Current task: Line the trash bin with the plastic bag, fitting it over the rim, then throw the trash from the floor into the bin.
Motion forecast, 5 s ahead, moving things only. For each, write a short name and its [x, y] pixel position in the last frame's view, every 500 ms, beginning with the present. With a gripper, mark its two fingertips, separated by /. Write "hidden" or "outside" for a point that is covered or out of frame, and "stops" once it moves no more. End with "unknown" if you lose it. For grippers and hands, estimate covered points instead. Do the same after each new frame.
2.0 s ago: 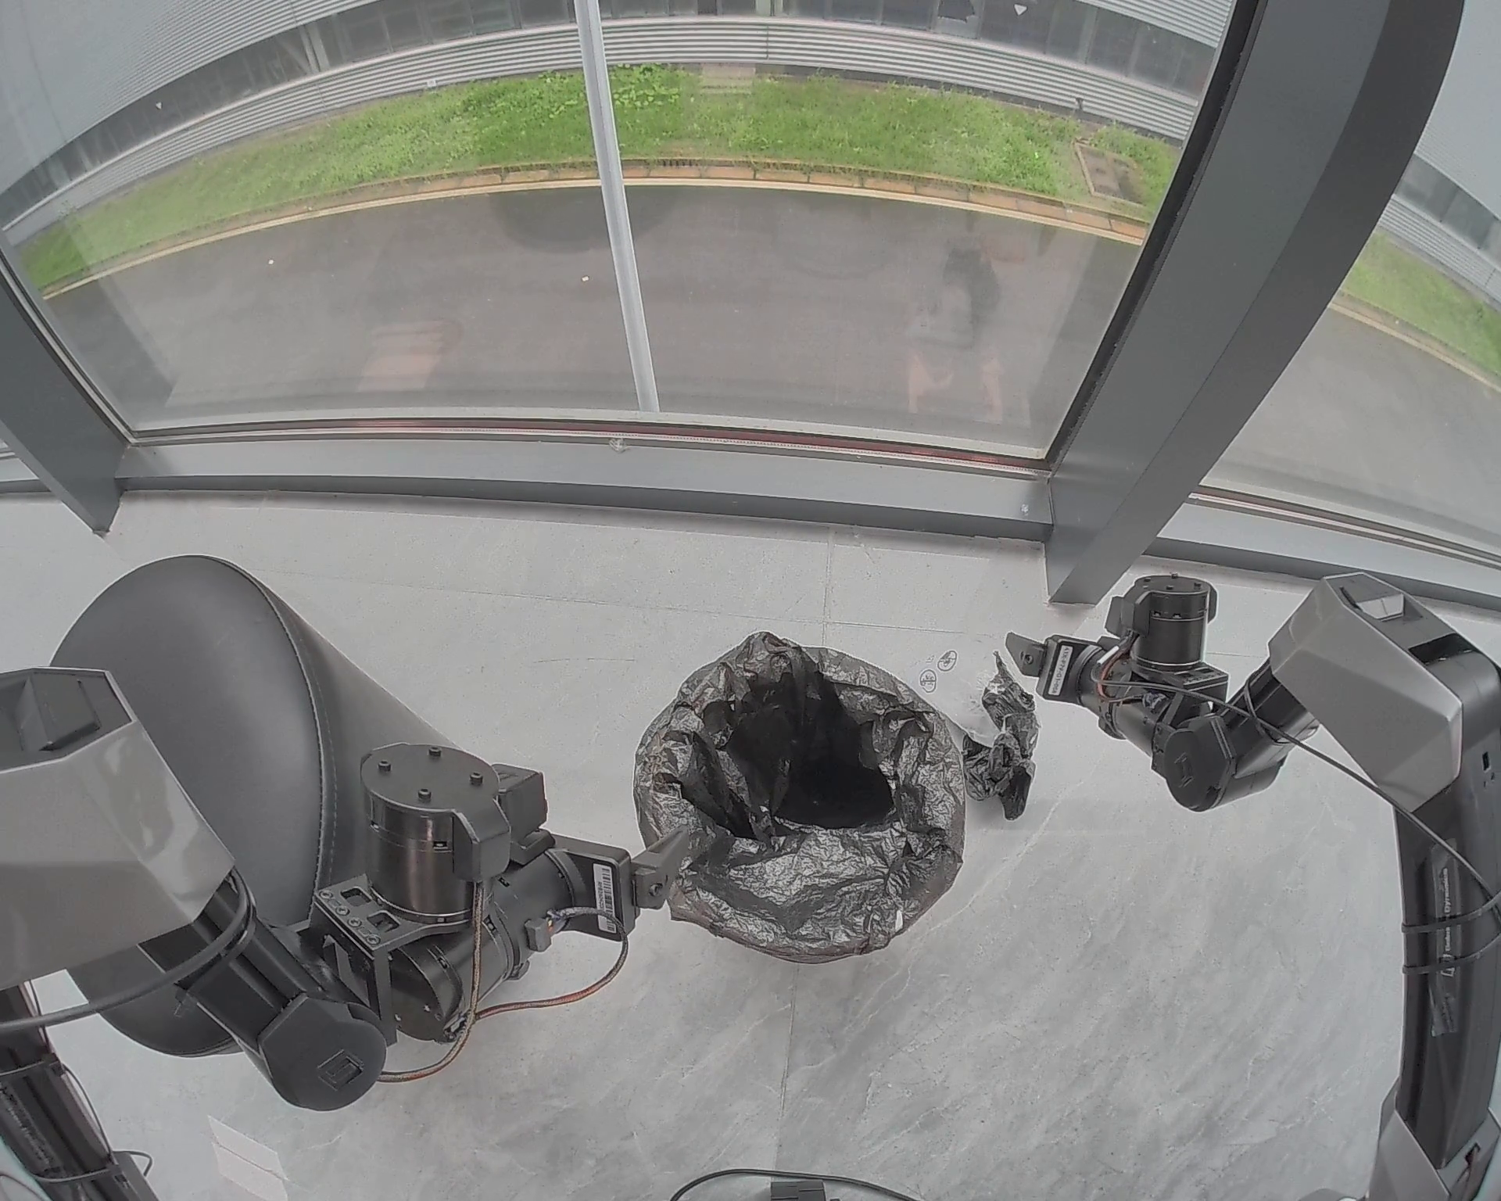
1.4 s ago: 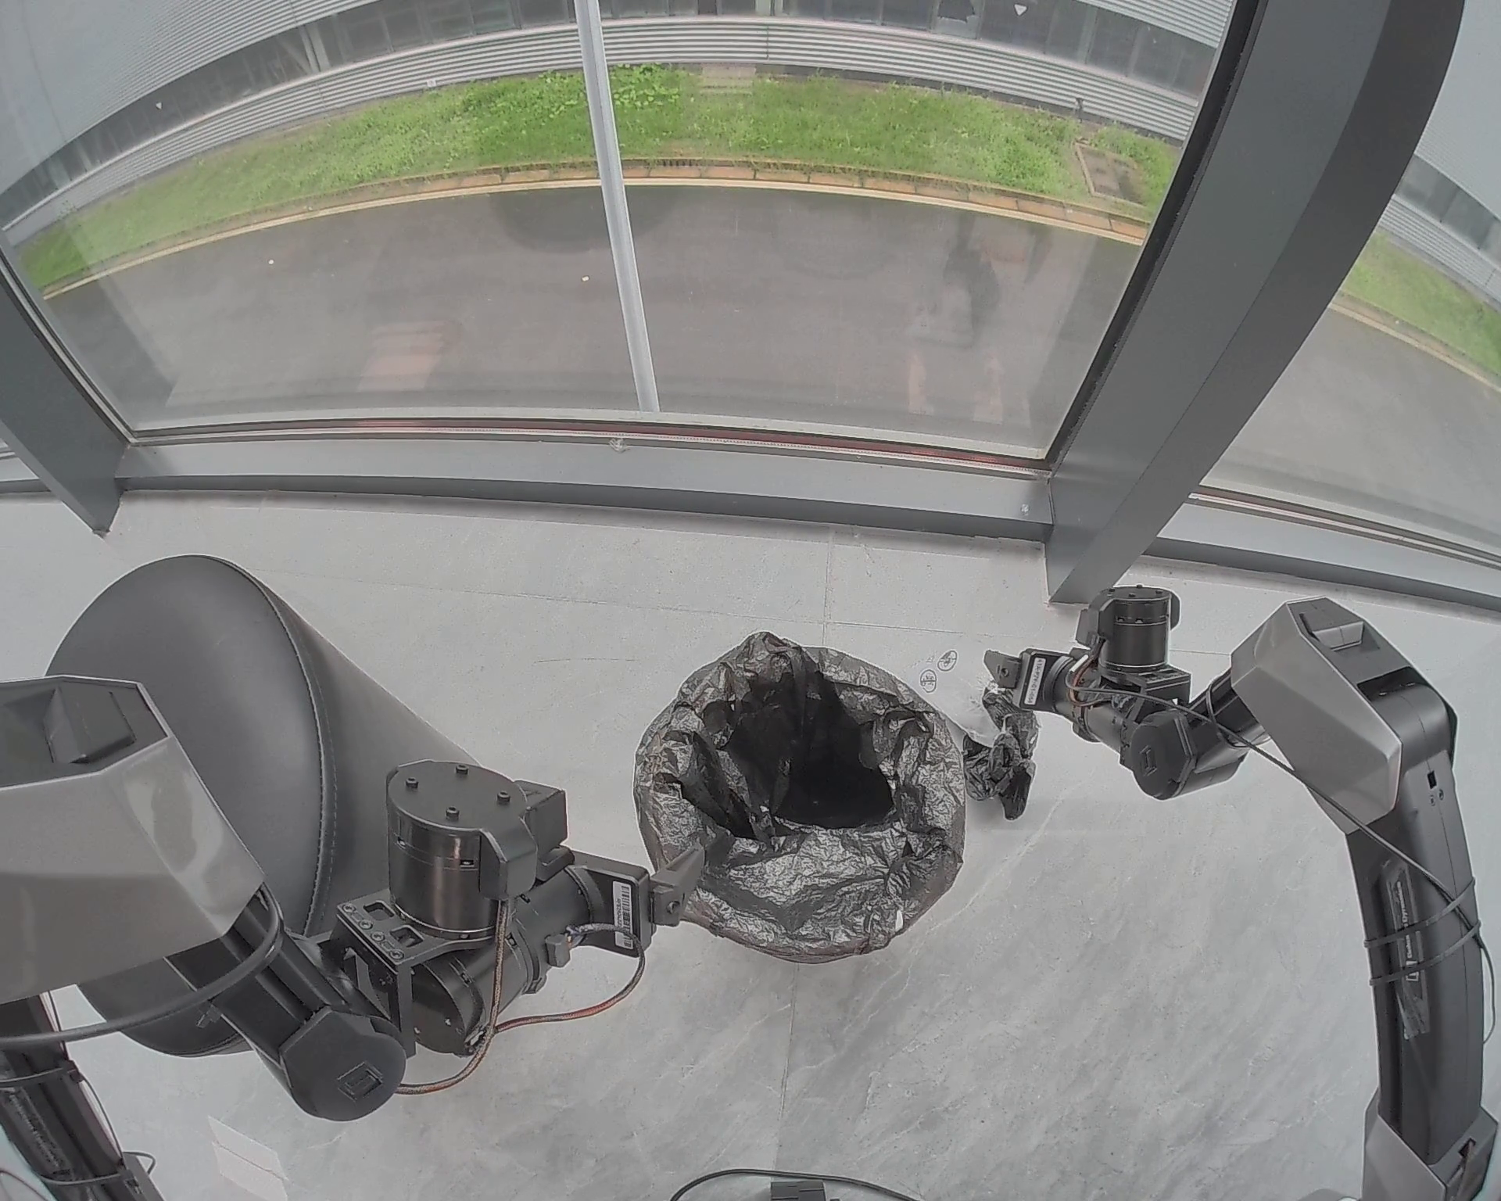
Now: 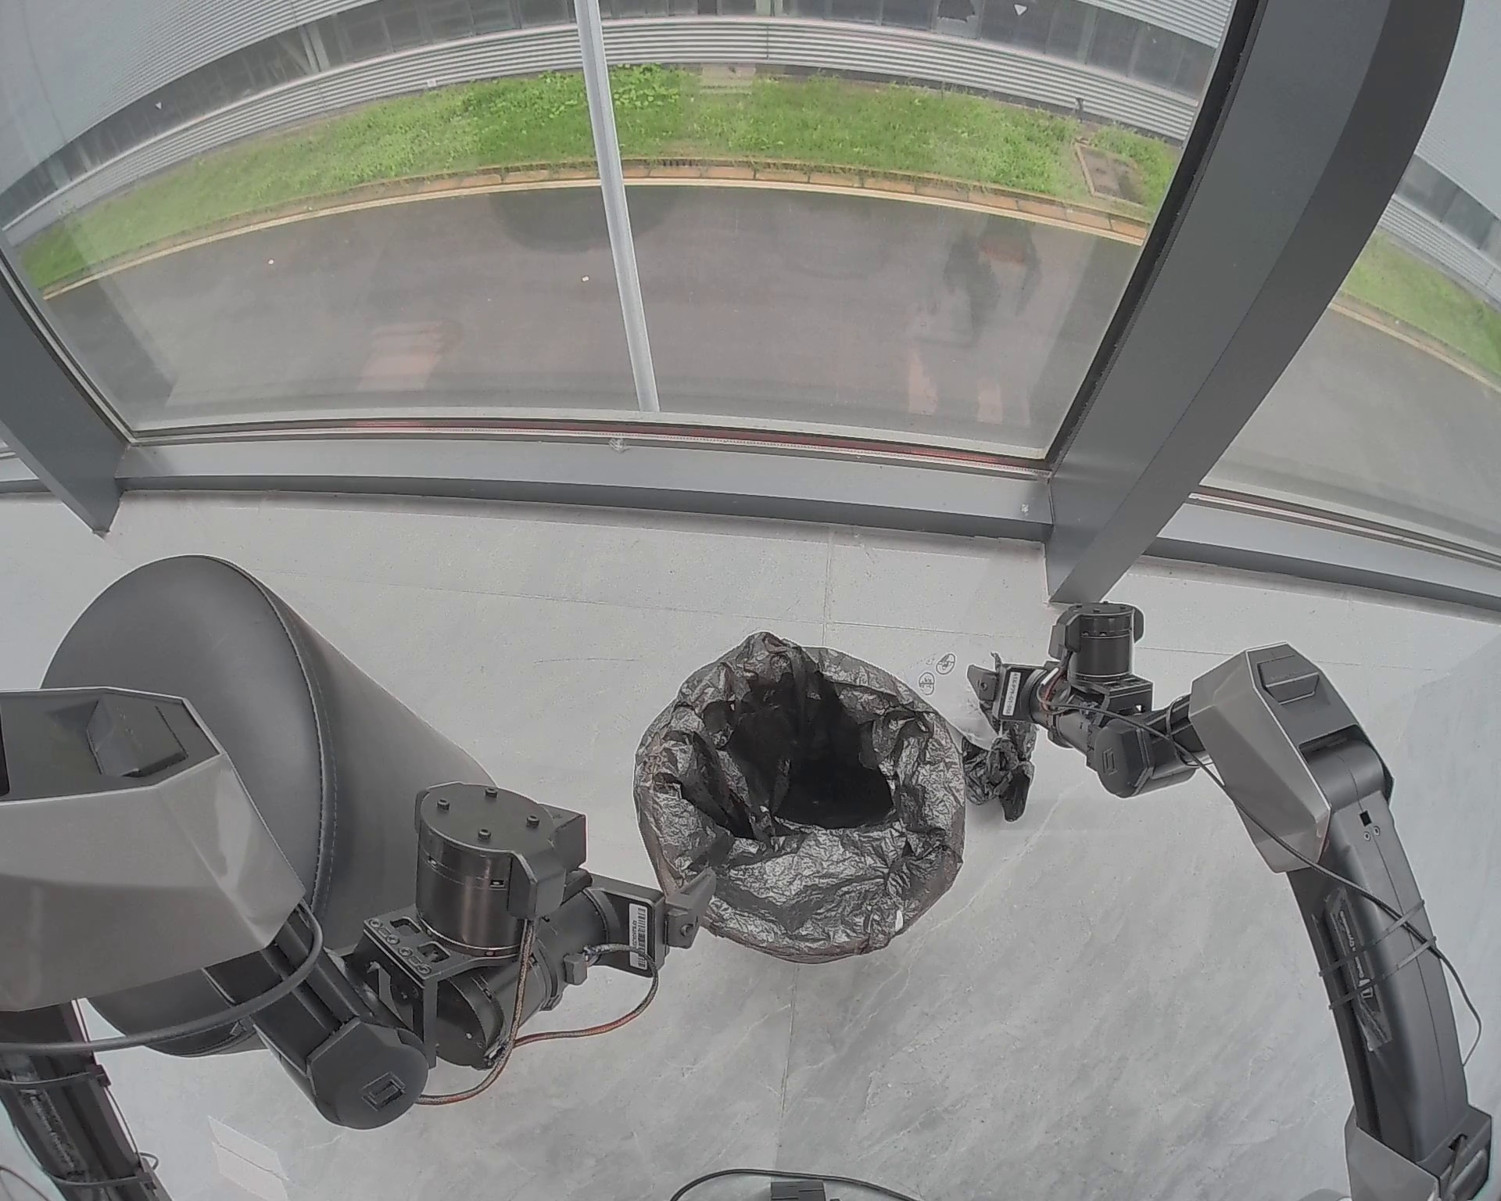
white plastic pouch: [954, 690] [954, 699] [962, 701] [985, 701] [1019, 638] [1019, 509] [896, 470] [747, 588] [725, 668] [712, 734] [729, 745]
crumpled black plastic bag: [1001, 751] [999, 758] [1004, 762] [1013, 767] [1055, 717] [1071, 610] [975, 604] [849, 731] [827, 798] [811, 852] [821, 856]
robot's left gripper: [581, 849]/[708, 881] [581, 851]/[709, 882] [582, 844]/[710, 875] [583, 849]/[710, 879] [577, 840]/[705, 871] [533, 799]/[671, 836] [252, 805]/[398, 837] [60, 827]/[178, 823] outside/[79, 850] outside/[83, 951] [52, 1004]/[144, 1033]
robot's right gripper: [974, 674]/[1052, 681] [973, 689]/[1051, 692] [982, 695]/[1043, 697] [1013, 695]/[1018, 695] [1047, 656]/[1052, 657] [1086, 473]/[1092, 474] [955, 409]/[963, 410] [781, 599]/[790, 598] [759, 684]/[767, 683] [755, 710]/[763, 709] [762, 726]/[769, 724]

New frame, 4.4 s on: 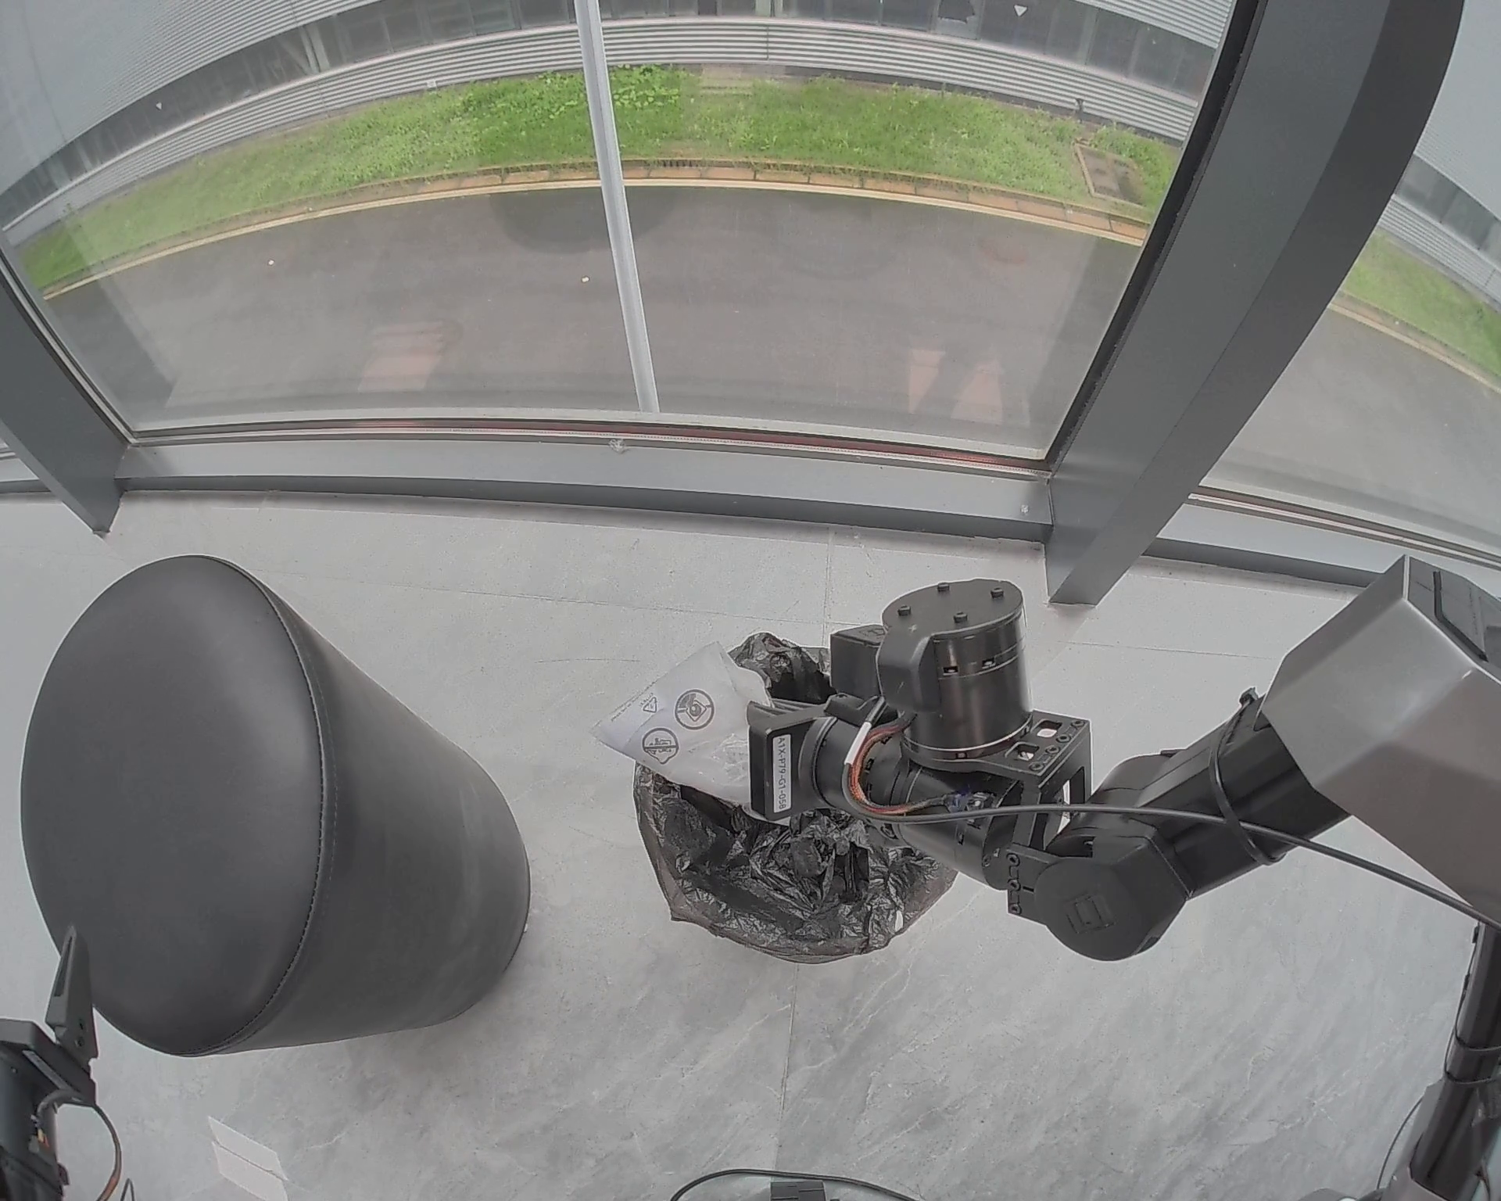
white plastic pouch: [708, 732] [726, 743] [743, 753] [763, 768] [784, 786] [793, 793] stops
crumpled black plastic bag: [809, 852] [819, 855] [829, 859] [834, 861] stops
robot's left gripper: outside/[79, 934] [41, 1002]/[134, 1024] [86, 1012]/[182, 1068] [76, 1009]/[168, 1055] [56, 1003]/[148, 1038] [56, 1004]/[148, 1038] [56, 1004]/[148, 1038] [57, 1004]/[148, 1038] [32, 978]/[119, 1012] [50, 995]/[150, 1039] [101, 1029]/[210, 1094]
robot's right gripper: [755, 711]/[763, 709] [759, 724]/[766, 723] [792, 732]/[799, 730] [743, 750]/[858, 721] [727, 782]/[840, 750] [733, 804]/[837, 773] [750, 803]/[848, 775] [755, 757]/[858, 734] [736, 765]/[853, 732] [760, 628]/[900, 601] [1073, 384]/[1190, 403]

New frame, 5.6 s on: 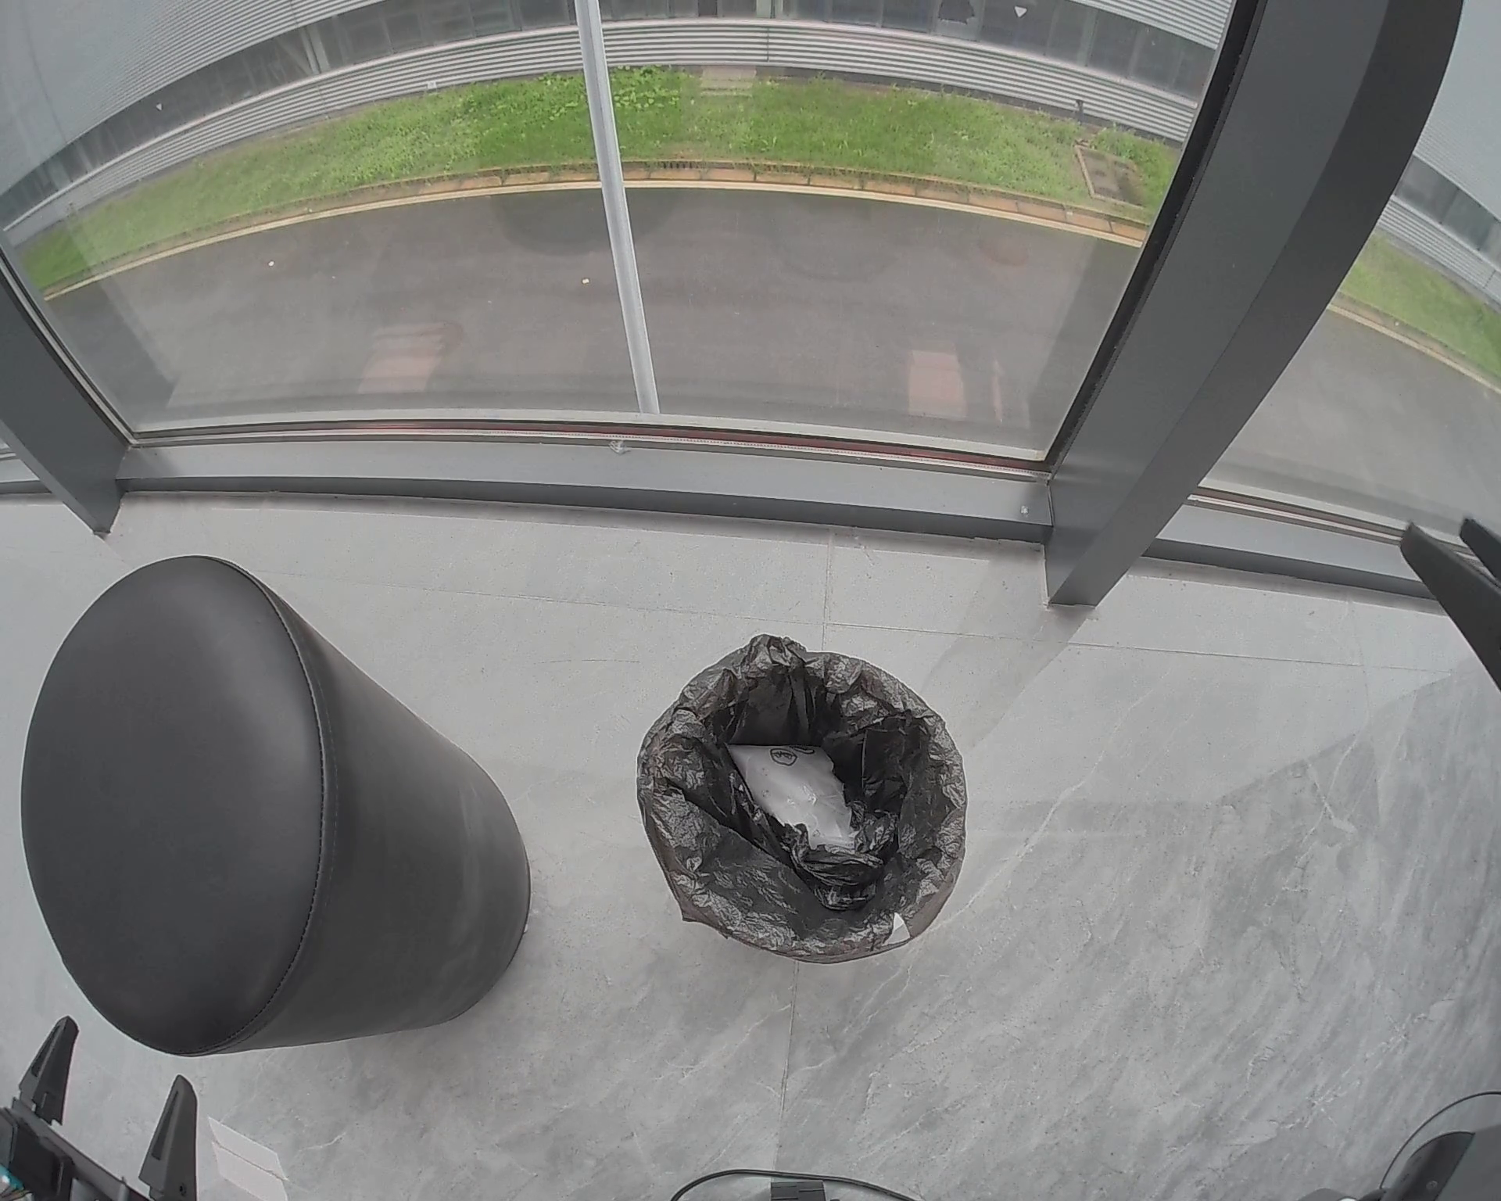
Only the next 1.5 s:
robot's right gripper: [1418, 536]/[1470, 530] outside outside [1424, 999]/outside

